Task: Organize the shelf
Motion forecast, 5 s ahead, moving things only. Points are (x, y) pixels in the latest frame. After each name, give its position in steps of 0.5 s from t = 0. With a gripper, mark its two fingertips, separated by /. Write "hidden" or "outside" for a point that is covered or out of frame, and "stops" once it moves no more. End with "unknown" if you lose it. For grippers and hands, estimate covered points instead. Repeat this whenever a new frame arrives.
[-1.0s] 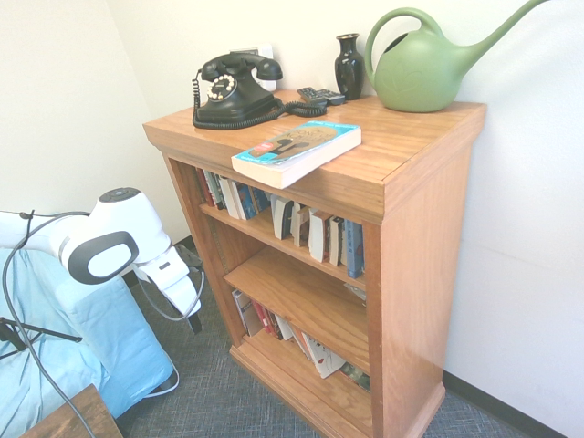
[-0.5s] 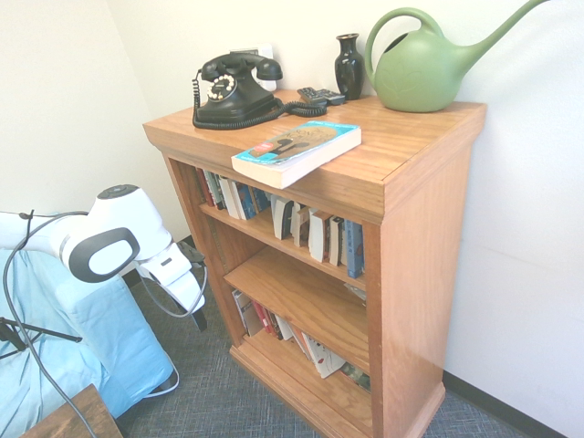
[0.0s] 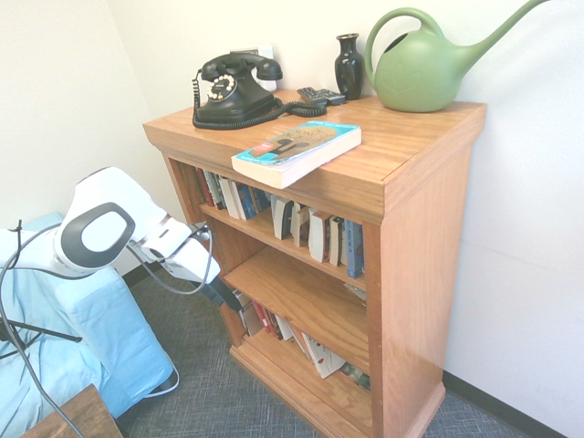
blue paperback book: (297, 151) (297, 151) (297, 151) (297, 151) (297, 151) (297, 151) (297, 150) (298, 150) (298, 150) (267, 158) (228, 169)
gripper: (236, 307)/(220, 301) (240, 248)/(232, 263) (219, 200)/(222, 232) (215, 160)/(222, 203) (248, 138)/(253, 181) (281, 137)/(282, 179) (286, 137)/(286, 178) (286, 147)/(286, 172) (284, 152)/(284, 161) (266, 135)/(267, 142) (224, 149)/(226, 155)

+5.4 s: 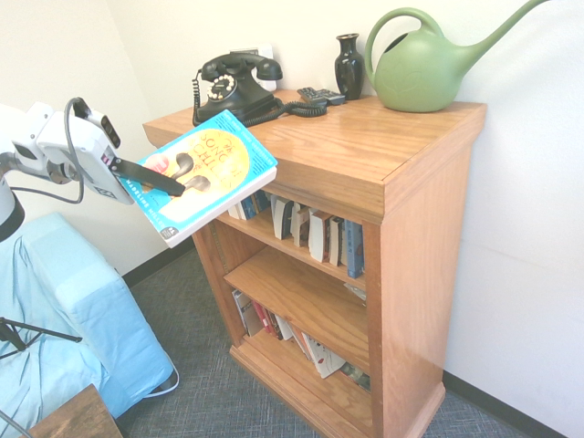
blue paperback book: (197, 178) (198, 213) (198, 248) (206, 246) (215, 236) (224, 226) (232, 220) (240, 215) (243, 213) (245, 211) (246, 209)
gripper: (179, 193)/(181, 196) (173, 257)/(172, 258) (183, 267)/(181, 267) (195, 260)/(193, 259) (207, 249)/(204, 249) (217, 237)/(214, 236) (223, 225)/(220, 224) (233, 221)/(229, 220) (236, 216)/(232, 215) stops

